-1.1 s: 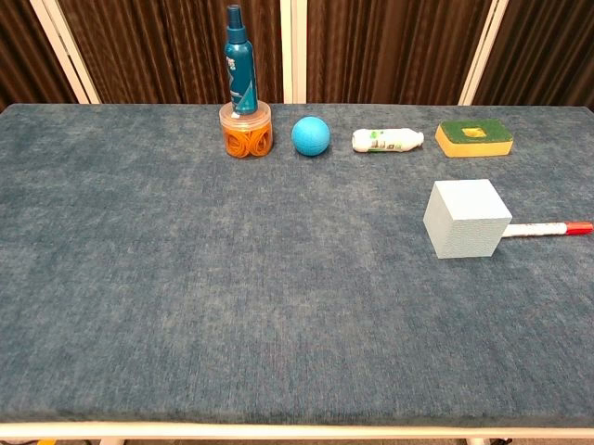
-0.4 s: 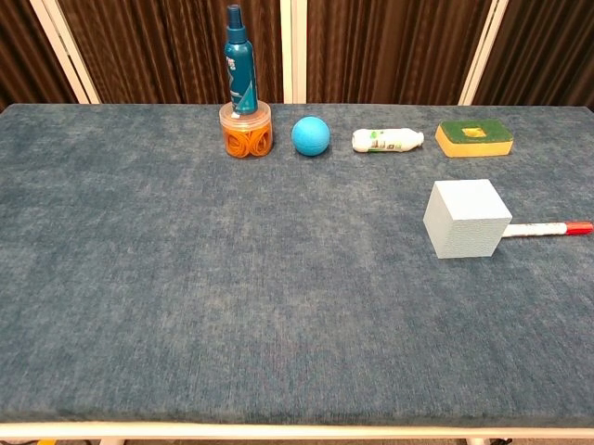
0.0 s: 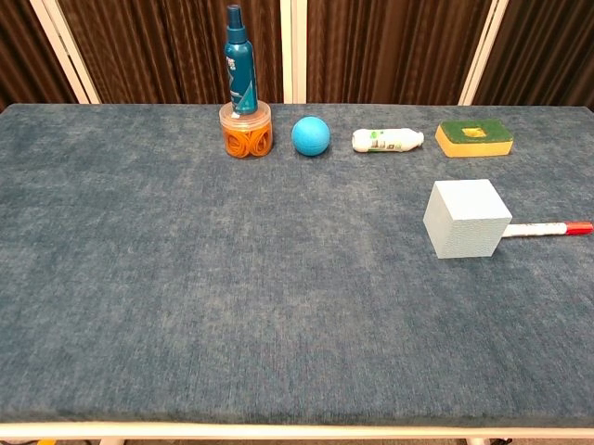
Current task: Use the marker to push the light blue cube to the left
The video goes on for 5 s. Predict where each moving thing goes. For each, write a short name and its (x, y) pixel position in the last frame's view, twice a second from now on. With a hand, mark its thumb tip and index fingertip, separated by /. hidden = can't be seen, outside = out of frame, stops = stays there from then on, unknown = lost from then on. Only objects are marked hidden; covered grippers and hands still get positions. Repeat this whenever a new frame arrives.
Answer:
light blue cube: (466, 219) (466, 219) (466, 219) (466, 219) (466, 219) (466, 219) (466, 219) (366, 228) (326, 238) (298, 240) (247, 232)
white marker with red cap: (542, 229) (542, 229) (542, 229) (541, 229) (543, 228) (548, 225) (560, 214) (450, 216) (426, 228) (395, 240) (335, 235)
five-fingered robot hand: outside (573, 226)/(562, 198) (550, 239)/(544, 218) (542, 237)/(544, 222) (542, 234)/(547, 221) (544, 233)/(551, 218) (559, 221)/(564, 207) (453, 222)/(455, 208) (432, 235)/(436, 219) (402, 246)/(406, 231) (342, 240)/(347, 225)

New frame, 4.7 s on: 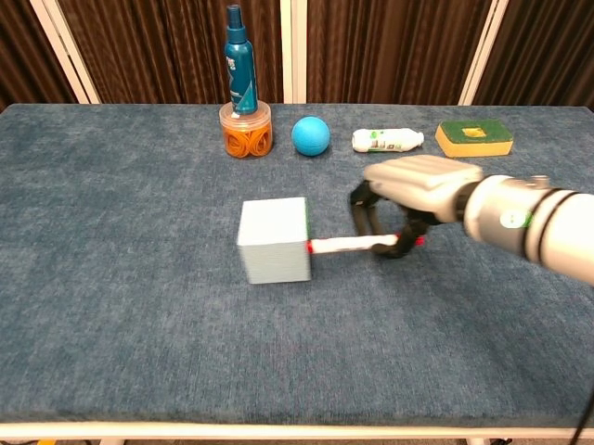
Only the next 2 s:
light blue cube: (275, 239) (228, 227) (201, 220) stops
white marker with red cap: (366, 243) (315, 229) (323, 216) (386, 217) (392, 228)
five-fingered robot hand: (373, 248)/(377, 234) (321, 234)/(328, 219) (329, 221)/(337, 206) (421, 205)/(419, 177) (469, 191)/(455, 141)

